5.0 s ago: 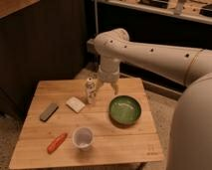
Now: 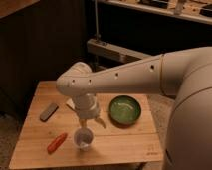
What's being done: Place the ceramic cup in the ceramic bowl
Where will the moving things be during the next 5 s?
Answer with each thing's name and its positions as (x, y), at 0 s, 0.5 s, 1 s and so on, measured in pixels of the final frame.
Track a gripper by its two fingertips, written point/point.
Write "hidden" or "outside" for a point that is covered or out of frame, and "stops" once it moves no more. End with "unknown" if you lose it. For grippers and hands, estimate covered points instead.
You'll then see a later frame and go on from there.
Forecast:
robot's right gripper: (104, 127)/(83, 130) (103, 129)/(82, 131) (102, 131)/(81, 134) (101, 133)/(80, 136) (99, 135)/(79, 139) (97, 137)/(77, 141) (96, 139)/(76, 143) (95, 139)/(76, 144) (94, 140)/(75, 145) stops

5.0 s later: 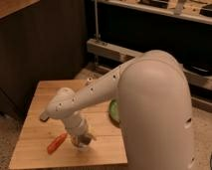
gray ceramic cup: (83, 139) (87, 135) (90, 132) (94, 128) (97, 125) (101, 121) (105, 118) (108, 114) (112, 111) (115, 107) (119, 104)
robot's right gripper: (93, 140)/(74, 145) (89, 141)/(78, 145) (86, 136)/(81, 137) (91, 123)/(86, 124) (99, 112)/(94, 113) (107, 104)/(101, 105) (112, 104)/(107, 104) (117, 101)/(112, 101) (125, 100)/(120, 99) (127, 100)/(122, 100) (127, 102)/(122, 101)

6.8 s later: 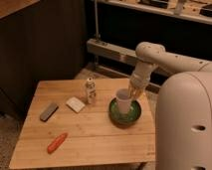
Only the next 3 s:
gray ceramic cup: (124, 101) (124, 102) (124, 103) (123, 104) (123, 105) (123, 108) (124, 111)
robot's right gripper: (132, 100)/(127, 99) (132, 101)/(130, 101) (131, 103)/(130, 102) (133, 104)/(126, 103) (135, 105)/(122, 103) (134, 105)/(122, 103) (138, 105)/(118, 102)

